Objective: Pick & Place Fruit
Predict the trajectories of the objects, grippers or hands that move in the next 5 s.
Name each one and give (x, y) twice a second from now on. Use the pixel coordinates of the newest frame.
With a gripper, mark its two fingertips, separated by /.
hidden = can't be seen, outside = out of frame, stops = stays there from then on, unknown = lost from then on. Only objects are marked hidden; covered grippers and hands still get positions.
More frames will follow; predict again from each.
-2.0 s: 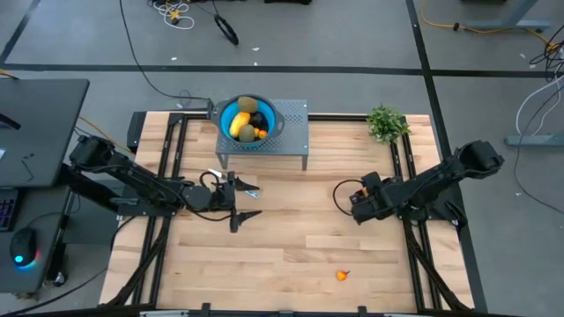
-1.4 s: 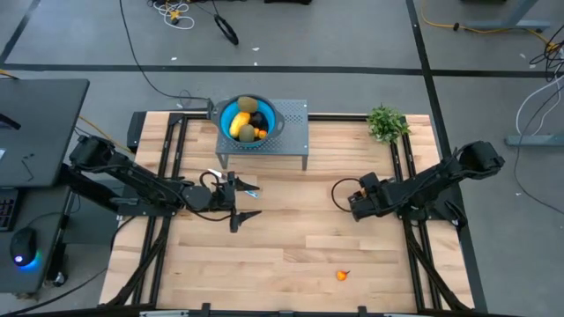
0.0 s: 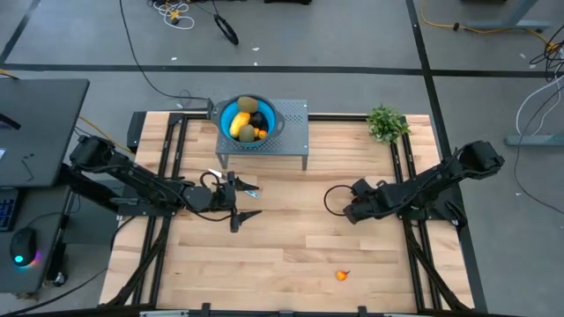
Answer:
robot's right gripper: (355, 201)/(360, 197) (346, 203)/(349, 200) (330, 204)/(331, 202) (319, 206)/(320, 204) (331, 214)/(331, 211) (332, 204)/(336, 194) stops

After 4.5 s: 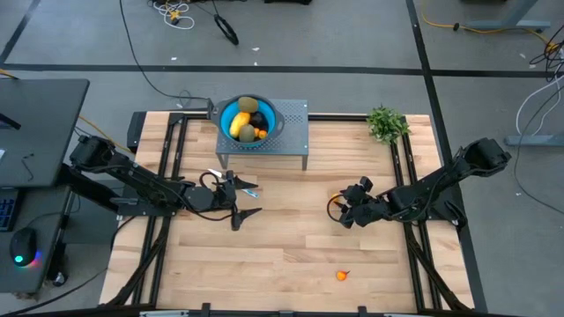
small orange fruit: (336, 199) (336, 199) (336, 199) (336, 199) (336, 197) (334, 196) (331, 200) (328, 205) (323, 203) (320, 200) (316, 199)
robot's right gripper: (334, 202)/(340, 192) (334, 202)/(340, 192) (333, 203)/(339, 193) (332, 203)/(339, 193) (332, 203)/(338, 194) (329, 197)/(335, 190) (328, 199)/(332, 194) (318, 207)/(321, 201) (313, 205)/(316, 199) (311, 202)/(313, 196) (307, 202)/(309, 195)

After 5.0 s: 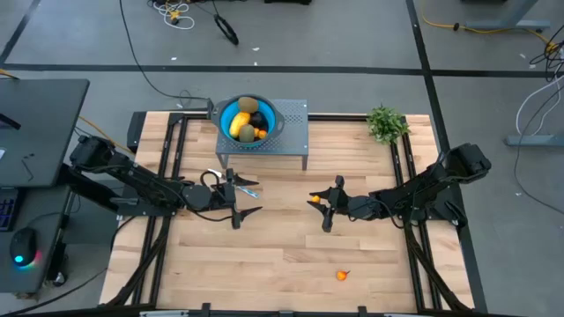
small orange fruit: (316, 199) (318, 209) (300, 198) (277, 204) (272, 160) (267, 141) (265, 126) stops
robot's left gripper: (259, 184)/(262, 207) (259, 182)/(263, 205) (265, 187)/(266, 211) (266, 194)/(266, 211) (242, 162)/(256, 181) (241, 167)/(255, 188) (243, 169)/(256, 191) (244, 170)/(257, 192) (245, 171)/(257, 193) (252, 181)/(260, 205) (254, 187)/(260, 212)
robot's right gripper: (307, 202)/(309, 195) (310, 211)/(311, 204) (292, 202)/(293, 194) (268, 208)/(268, 199) (264, 161)/(267, 154) (254, 127)/(257, 120) (251, 127)/(257, 113) (251, 128)/(257, 113) (257, 134)/(263, 118) (279, 150)/(284, 133) (306, 191)/(310, 175)

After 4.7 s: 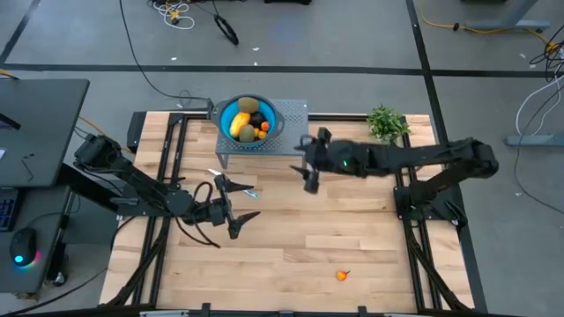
robot's right gripper: (290, 166)/(295, 149) (314, 211)/(316, 194) (318, 222)/(320, 205) (325, 245)/(323, 228) (332, 270)/(327, 253) (331, 284)/(326, 266) (330, 288)/(327, 269) (330, 297)/(326, 279) (335, 296)/(333, 278) (336, 291)/(335, 274) (337, 290)/(336, 273)

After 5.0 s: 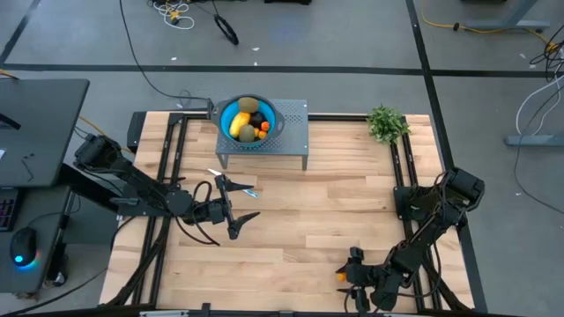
small orange fruit with stem: (342, 276) (344, 277) (344, 277) (347, 279) (349, 273) (350, 270) (350, 268) (350, 266) (350, 267) (345, 268) (325, 253)
robot's right gripper: (337, 290)/(336, 273) (338, 292)/(337, 275) (338, 292)/(337, 275) (343, 294)/(341, 277) (342, 279)/(341, 262) (346, 275)/(345, 258) (349, 273)/(348, 257) (348, 272)/(347, 260) (348, 272)/(347, 262) (345, 277)/(344, 266) (321, 265)/(322, 254)

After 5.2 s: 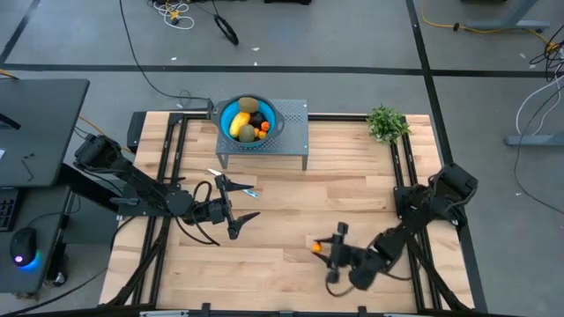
small orange fruit with stem: (316, 247) (298, 228) (287, 217) (281, 206) (279, 201) (279, 201) (279, 201) (279, 199) (273, 181) (264, 150) (263, 126)
robot's left gripper: (254, 187)/(260, 212) (254, 187)/(260, 212) (254, 187)/(260, 212) (254, 187)/(260, 212) (254, 187)/(260, 212) (254, 187)/(260, 212) (255, 189)/(260, 214) (252, 182)/(259, 207) (227, 153)/(245, 168) (220, 137)/(243, 149) (218, 125)/(242, 136)
robot's right gripper: (312, 251)/(314, 240) (291, 233)/(293, 222) (283, 222)/(285, 212) (276, 210)/(279, 200) (274, 206)/(277, 195) (274, 205)/(277, 195) (274, 205)/(277, 195) (274, 205)/(277, 195) (265, 191)/(269, 180) (258, 148)/(263, 138) (257, 129)/(263, 119)

